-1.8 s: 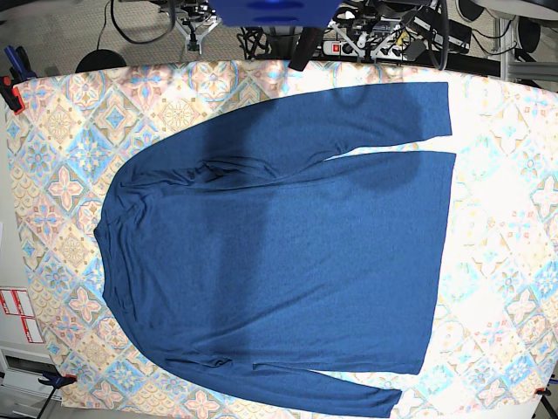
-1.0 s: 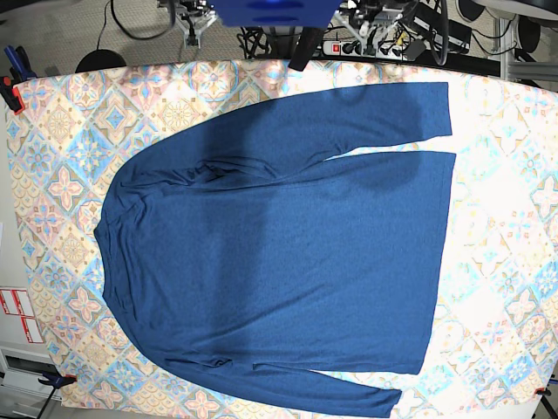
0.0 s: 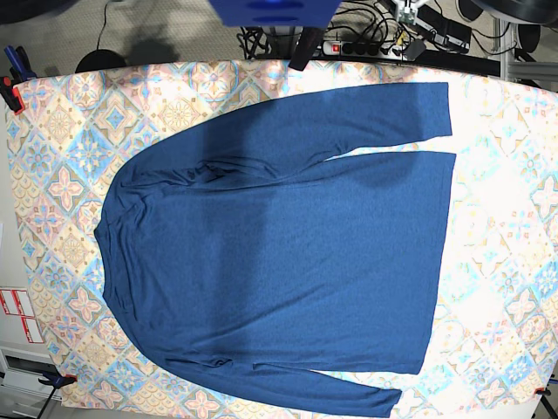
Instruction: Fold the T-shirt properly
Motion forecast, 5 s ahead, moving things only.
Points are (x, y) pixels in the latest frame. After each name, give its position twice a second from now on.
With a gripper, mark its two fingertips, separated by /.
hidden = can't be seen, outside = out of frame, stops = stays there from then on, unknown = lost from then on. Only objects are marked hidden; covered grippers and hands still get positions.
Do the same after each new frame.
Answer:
robot's left gripper: (397, 4)/(397, 3) (402, 29)/(401, 29) (433, 79)/(419, 82) (430, 76)/(418, 84) (433, 72)/(423, 81) (430, 73)/(419, 83) (428, 82)/(418, 92) (428, 90)/(418, 99) (432, 74)/(424, 85) (433, 84)/(425, 94) (426, 95)/(426, 96)
robot's right gripper: outside (75, 9)/(75, 9) (93, 63)/(93, 63) (106, 73)/(106, 73) (108, 82)/(108, 82) (109, 80)/(108, 80) (109, 83)/(109, 83) (116, 81)/(116, 81) stops

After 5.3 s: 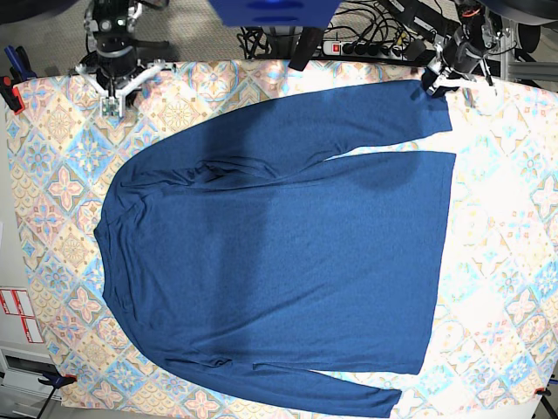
blue long-sleeved T-shirt: (278, 248) (278, 248) (278, 248) (278, 248) (278, 248) (278, 248) (277, 245) (275, 241) (274, 237) (271, 245) (267, 253)
robot's left gripper: (426, 90)/(425, 91) (429, 89)/(428, 90) (429, 90)/(429, 90) (429, 90)/(429, 90) (429, 90)/(429, 91) (429, 90)/(429, 91) (429, 90)/(429, 91) (429, 90)/(429, 91) (436, 81)/(436, 82) (438, 61)/(437, 62) (442, 139)/(441, 139)
robot's right gripper: (132, 96)/(128, 96) (155, 145)/(139, 143) (160, 158)/(147, 151) (152, 162)/(140, 153) (148, 159)/(136, 150) (143, 163)/(133, 153) (145, 165)/(136, 158) (163, 161)/(163, 161) (138, 137)/(138, 136) (126, 116)/(125, 115) (122, 168)/(122, 167)

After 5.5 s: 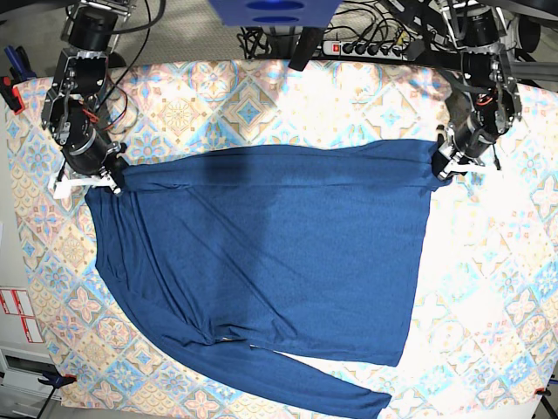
blue long-sleeved T-shirt: (264, 262) (264, 262) (264, 262) (265, 260) (267, 256) (269, 255) (270, 264) (270, 272) stops
robot's left gripper: (434, 176)/(433, 176) (425, 157)/(411, 171) (428, 138)/(416, 153) (426, 141)/(413, 156) (410, 165)/(408, 167) (429, 132)/(428, 133) (451, 138)/(450, 139) (448, 206)/(447, 207) (433, 226)/(433, 227) (442, 203)/(427, 216) (445, 182)/(431, 201)
robot's right gripper: (126, 183)/(125, 182) (126, 182)/(125, 182) (130, 182)/(130, 182) (130, 182)/(130, 182) (130, 183)/(130, 182) (131, 168)/(131, 167) (131, 164)/(130, 164) (130, 211)/(130, 210) (133, 228)/(133, 227) (135, 211)/(130, 201) (119, 216)/(113, 206)

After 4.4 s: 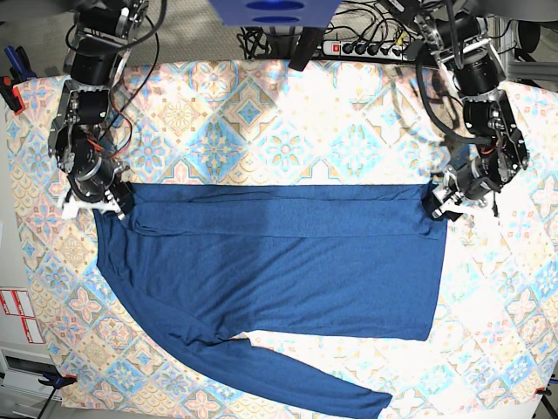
blue long-sleeved T-shirt: (269, 273) (269, 273) (269, 273) (269, 273) (269, 273) (271, 271) (275, 265) (278, 244) (278, 213) (279, 200) (279, 199)
robot's left gripper: (439, 202)/(426, 213) (446, 183)/(432, 202) (434, 192)/(421, 212) (412, 206)/(405, 215) (409, 205)/(408, 206) (409, 205)/(408, 206) (421, 202)/(421, 203) (427, 173)/(427, 174) (436, 123)/(435, 124) (443, 112)/(441, 114) (471, 91)/(460, 114)
robot's right gripper: (136, 209)/(131, 200) (117, 217)/(112, 207) (119, 211)/(113, 201) (120, 198)/(114, 189) (118, 188)/(111, 173) (124, 207)/(119, 191) (129, 196)/(129, 194) (123, 164)/(122, 162) (119, 128)/(118, 126) (120, 120)/(119, 117) (107, 121)/(103, 110)

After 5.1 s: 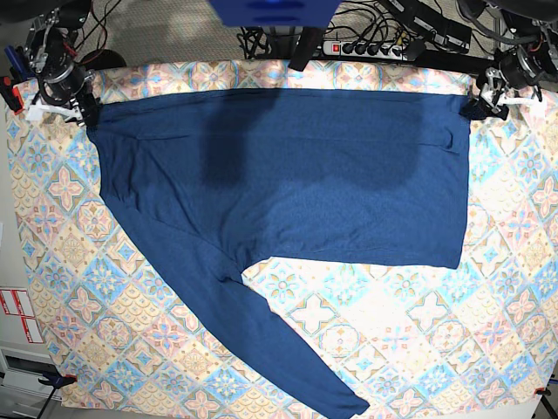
robot's left gripper: (475, 89)/(465, 112) (491, 142)/(478, 163) (490, 227)/(466, 246) (472, 242)/(457, 257) (465, 242)/(446, 254) (467, 222)/(448, 233) (455, 223)/(436, 234) (434, 216)/(433, 217) (445, 212)/(444, 212) (454, 211)/(453, 212) (449, 206)/(447, 206)
robot's right gripper: (100, 121)/(97, 109) (92, 122)/(89, 110) (90, 166)/(87, 154) (123, 211)/(116, 201) (130, 213)/(123, 202) (130, 212)/(123, 202) (133, 221)/(125, 211) (135, 219)/(127, 210) (149, 223)/(137, 217) (150, 228)/(127, 222) (146, 225)/(122, 225)

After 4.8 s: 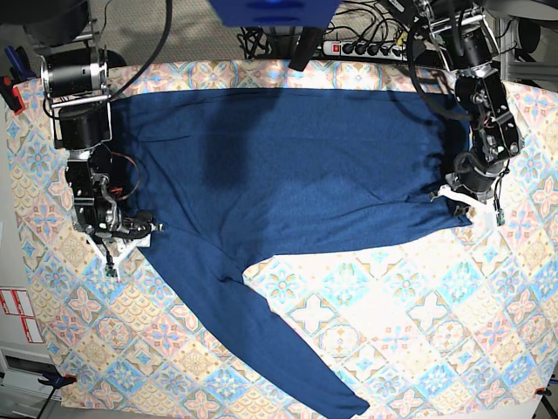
blue long-sleeved T-shirt: (278, 196) (278, 195) (278, 194) (272, 189) (267, 185) (263, 182) stops
robot's left gripper: (449, 208)/(448, 209) (448, 206)/(447, 206) (449, 206)/(447, 206) (461, 193)/(459, 193) (462, 177)/(460, 177) (470, 164)/(469, 164) (459, 143)/(457, 143) (459, 122)/(458, 122) (464, 123)/(453, 123) (464, 136)/(450, 138) (471, 148)/(459, 152)
robot's right gripper: (145, 227)/(121, 225) (154, 222)/(144, 224) (143, 211)/(142, 212) (133, 197)/(132, 198) (117, 170)/(116, 170) (114, 158)/(114, 158) (115, 149)/(114, 149) (112, 149)/(111, 150) (114, 137)/(104, 140) (158, 220)/(147, 225) (185, 239)/(171, 242)

